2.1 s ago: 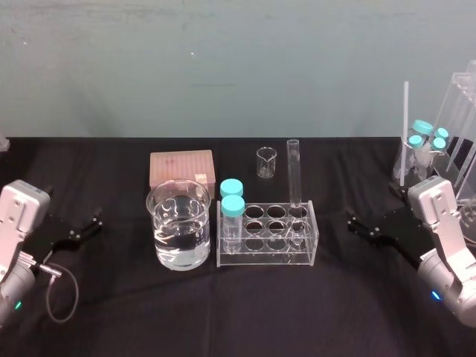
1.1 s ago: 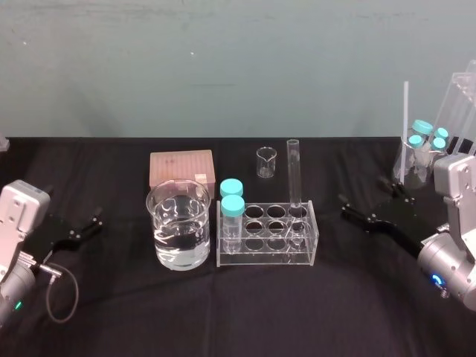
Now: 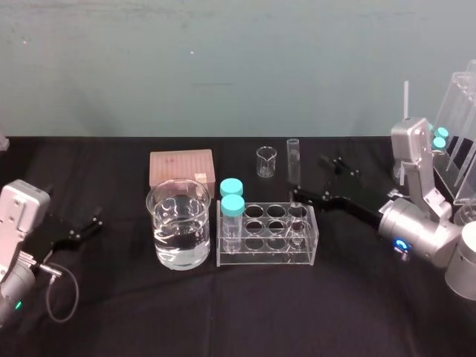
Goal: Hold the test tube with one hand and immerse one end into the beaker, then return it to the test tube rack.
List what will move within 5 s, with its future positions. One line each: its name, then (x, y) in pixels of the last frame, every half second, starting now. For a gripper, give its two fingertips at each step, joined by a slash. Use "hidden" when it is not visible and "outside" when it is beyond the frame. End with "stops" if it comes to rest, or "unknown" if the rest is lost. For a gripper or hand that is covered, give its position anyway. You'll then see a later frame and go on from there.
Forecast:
clear glass test tube: (295, 190) (295, 190) (295, 190) (295, 190) (298, 189) (298, 189) (298, 188) (298, 185) (299, 177) (299, 169) (298, 167)
robot's right gripper: (287, 181)/(317, 161) (269, 172)/(297, 151) (266, 173)/(295, 153) (268, 171)/(292, 153) (275, 166)/(287, 158) (278, 165)/(285, 160) (277, 165)/(284, 160) (277, 161)/(284, 156) (278, 153)/(285, 148) (278, 145)/(285, 139) (277, 144)/(285, 138)

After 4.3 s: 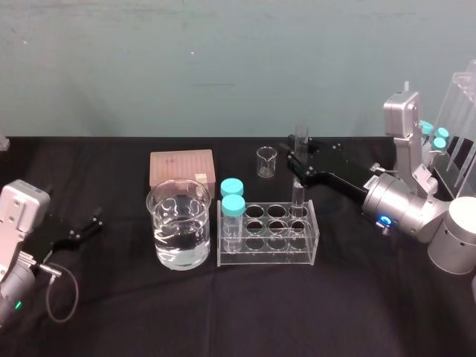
clear glass test tube: (299, 170) (299, 168) (301, 159) (307, 144) (310, 142) (310, 144) (308, 146) stops
robot's right gripper: (279, 145)/(286, 140) (278, 144)/(285, 139) (279, 136)/(287, 130) (286, 118)/(293, 111) (290, 114)/(297, 108) (290, 117)/(297, 112) (287, 119)/(294, 113) stops

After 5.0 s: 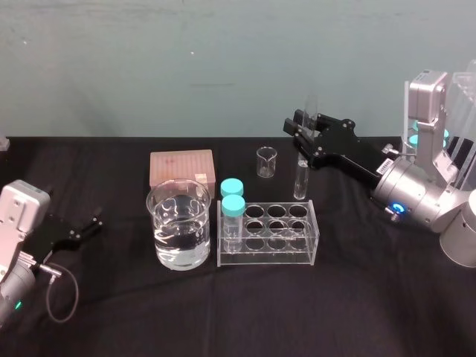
clear glass test tube: (306, 147) (304, 147) (297, 140) (260, 111) (212, 111) (193, 149) (189, 161) (187, 164) (184, 170) (181, 176) (181, 182)
robot's right gripper: (284, 121)/(292, 114) (284, 121)/(291, 115) (276, 117)/(284, 110) (239, 83)/(246, 75) (184, 83)/(191, 74) (161, 125)/(167, 116) (158, 138)/(164, 130) (158, 140)/(164, 132) (155, 145)/(160, 137) (152, 154)/(158, 146) (154, 159)/(160, 151)

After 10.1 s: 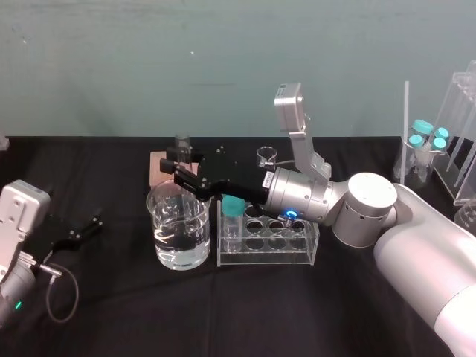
clear glass test tube: (185, 183) (186, 183) (185, 183) (188, 149) (204, 106) (277, 94) (294, 118) (310, 142) (308, 158) (305, 161) (303, 167)
robot's right gripper: (159, 162)/(164, 154) (160, 162)/(165, 154) (159, 161)/(164, 153) (159, 125)/(165, 116) (180, 79)/(186, 70) (254, 65)/(263, 57) (299, 95)/(307, 89) (291, 112)/(299, 107) (288, 131)/(296, 126) (284, 134)/(292, 129) (283, 140)/(290, 135)

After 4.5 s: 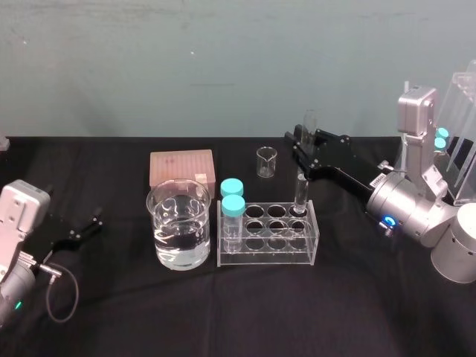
clear glass test tube: (305, 161) (303, 167) (301, 172) (300, 178) (301, 183) (299, 187) (297, 189) (295, 190) stops
robot's right gripper: (284, 134)/(292, 129) (283, 140)/(290, 135) (281, 145)/(288, 141) (279, 151)/(287, 147) (281, 157)/(288, 152) (278, 160)/(285, 155) (276, 161)/(284, 156) (271, 163)/(287, 152) (268, 163)/(298, 144) (317, 143)/(352, 123) (373, 173)/(412, 164)

